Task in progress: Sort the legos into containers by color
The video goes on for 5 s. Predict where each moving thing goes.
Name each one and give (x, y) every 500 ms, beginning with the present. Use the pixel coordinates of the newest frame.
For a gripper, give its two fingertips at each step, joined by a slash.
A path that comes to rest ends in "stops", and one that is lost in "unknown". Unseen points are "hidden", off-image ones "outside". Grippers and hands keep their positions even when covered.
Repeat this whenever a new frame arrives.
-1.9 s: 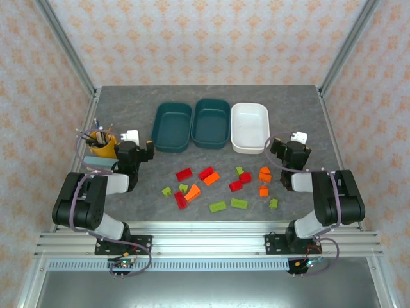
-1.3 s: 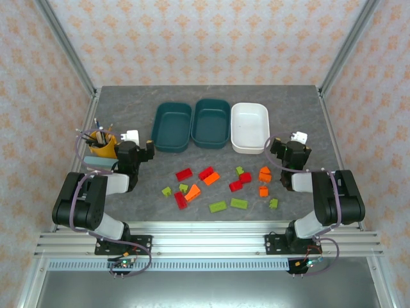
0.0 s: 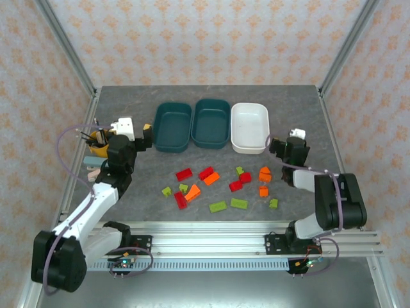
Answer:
small orange lego: (265, 171) (265, 171) (265, 171) (265, 171) (263, 171) (261, 171) (262, 155) (256, 139) hidden hidden (251, 133)
robot's left gripper: (120, 128)/(145, 126) (102, 131)/(125, 117) (147, 155)/(171, 150) (171, 162)/(193, 161) (175, 160)/(197, 160) (176, 161)/(198, 160) (177, 161)/(199, 160) (199, 135)/(221, 132) (206, 130)/(227, 127) (167, 158)/(187, 152) (153, 191)/(170, 180)
robot's right gripper: (278, 140)/(299, 145) (305, 90)/(325, 107) (279, 161)/(295, 177) (267, 166)/(278, 178) (262, 166)/(271, 177) (260, 166)/(266, 173) (264, 162)/(268, 167) (257, 127)/(261, 131) (248, 125)/(257, 132) (229, 128)/(243, 132) (210, 173)/(223, 170)

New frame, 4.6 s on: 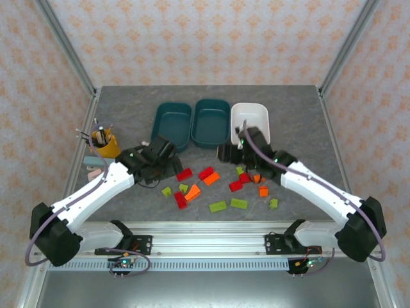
small green lego: (167, 191) (167, 191) (166, 192) (165, 193) hidden (170, 136) (169, 137) hidden hidden hidden hidden
square red lego: (245, 178) hidden hidden hidden (245, 178) (245, 178) (245, 178) (245, 178) (245, 177) (245, 176) (232, 160)
robot's left gripper: (157, 174)/(177, 167) (156, 193)/(172, 182) (160, 198)/(171, 189) (162, 191)/(168, 186) (166, 132)/(173, 128) (164, 136)/(174, 132) (162, 125)/(177, 120) (181, 149)/(200, 149) (180, 151)/(198, 151) (181, 150)/(199, 150) (174, 141)/(192, 137)
robot's right gripper: (221, 150)/(235, 150) (207, 174)/(220, 170) (205, 172)/(218, 168) (205, 168)/(218, 165) (204, 130)/(218, 131) (212, 129)/(226, 133) (246, 139)/(257, 150) (248, 161)/(254, 177) (246, 171)/(249, 182) (245, 172)/(247, 179) (230, 137)/(234, 142)

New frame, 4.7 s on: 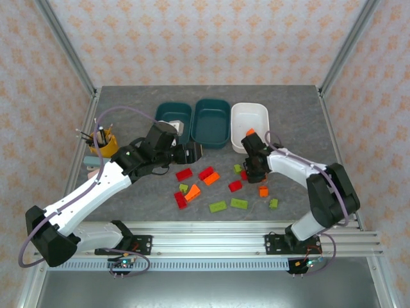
small green lego: (183, 188) (183, 188) (183, 188) (183, 188) (183, 188) (184, 189) (185, 190) (186, 186) (178, 161) (175, 141) (177, 135)
square red lego: (245, 175) (224, 150) (208, 132) stops
robot's left gripper: (180, 150)/(199, 150) (171, 140)/(189, 134) (169, 141)/(186, 134) (163, 162)/(180, 157) (170, 187)/(183, 181) (176, 189)/(188, 179) (180, 191)/(188, 185) (182, 188)/(186, 185) (180, 167)/(184, 164) (164, 127)/(169, 124) (173, 132)/(177, 131)
robot's right gripper: (248, 171)/(250, 177) (220, 132)/(225, 136) (207, 128)/(213, 131) (201, 123)/(212, 126) (219, 161)/(230, 164) (223, 164)/(234, 167) (222, 164)/(233, 167) (218, 163)/(228, 166) (218, 159)/(228, 161) (212, 130)/(231, 135) (212, 124)/(231, 132)

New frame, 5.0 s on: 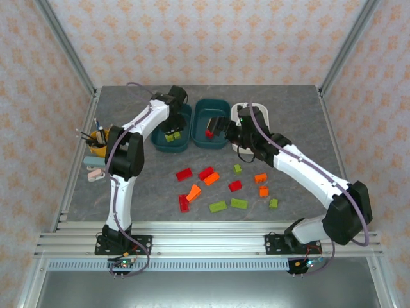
notched orange lego: (261, 178) (261, 178) (261, 178) (258, 163) (254, 148) (251, 137) (247, 139) (244, 141) stops
small green lego: (177, 135) (171, 143) hidden hidden hidden hidden hidden hidden (171, 143) stops
robot's left gripper: (173, 133)/(177, 131) (169, 136)/(180, 133) (186, 130)/(203, 128) (195, 158)/(212, 159) (196, 156)/(213, 156) (193, 146)/(210, 145) (191, 138)/(208, 135) (191, 142)/(207, 140) (211, 187)/(222, 200) (213, 197)/(221, 213) (218, 199)/(223, 209)
robot's right gripper: (212, 124)/(231, 132) (223, 131)/(243, 139) (263, 155)/(275, 167) (262, 171)/(268, 181) (259, 173)/(261, 177) (253, 131)/(256, 134) (242, 137)/(246, 140) (240, 127)/(249, 132) (247, 161)/(259, 166) (261, 180)/(273, 186) (263, 182)/(275, 189)

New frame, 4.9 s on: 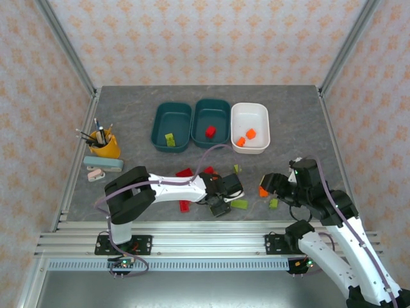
long green lego: (218, 207) (217, 204) (200, 179) (175, 139) (180, 137) (183, 138) hidden hidden hidden hidden hidden
short red lego: hidden (235, 186) (235, 186) (235, 186) (235, 186) (235, 186) (235, 186) (232, 182) (223, 163) (213, 144) (206, 138)
robot's left gripper: (218, 199)/(223, 210) (219, 201)/(223, 207) (208, 156)/(213, 161) (175, 131)/(181, 131) (177, 133)/(186, 132) (168, 122)/(184, 121) (184, 147)/(201, 152) (184, 155)/(201, 160) (180, 153)/(199, 156) (166, 135)/(185, 131) (165, 137)/(184, 132)
robot's right gripper: (263, 182)/(275, 189) (263, 182)/(275, 189) (256, 172)/(267, 179) (230, 146)/(239, 152) (218, 128)/(227, 135) (234, 149)/(244, 157) (235, 177)/(244, 187) (234, 180)/(240, 188) (233, 170)/(238, 175) (215, 129)/(220, 131) (202, 133)/(208, 134)

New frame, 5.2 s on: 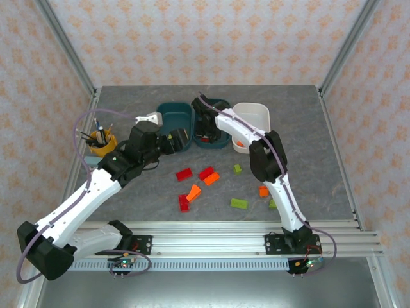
small green lego: (238, 169) (238, 169) (238, 169) (238, 169) (238, 169) hidden hidden hidden hidden (169, 132) (169, 130)
robot's left gripper: (164, 139)/(183, 134) (159, 147)/(179, 144) (164, 156)/(183, 156) (209, 163)/(226, 163) (227, 171)/(243, 167) (231, 172)/(241, 170) (231, 169)/(236, 168) (188, 132)/(194, 130) (167, 126)/(172, 125) (164, 130)/(173, 128) (156, 117)/(172, 113)
robot's right gripper: (201, 137)/(209, 138) (200, 120)/(212, 122) (221, 135)/(234, 137) (257, 166)/(270, 169) (266, 172)/(279, 177) (268, 173)/(281, 178) (266, 174)/(279, 179) (237, 154)/(249, 158) (212, 137)/(224, 141) (211, 139)/(223, 143) (213, 142)/(226, 146)

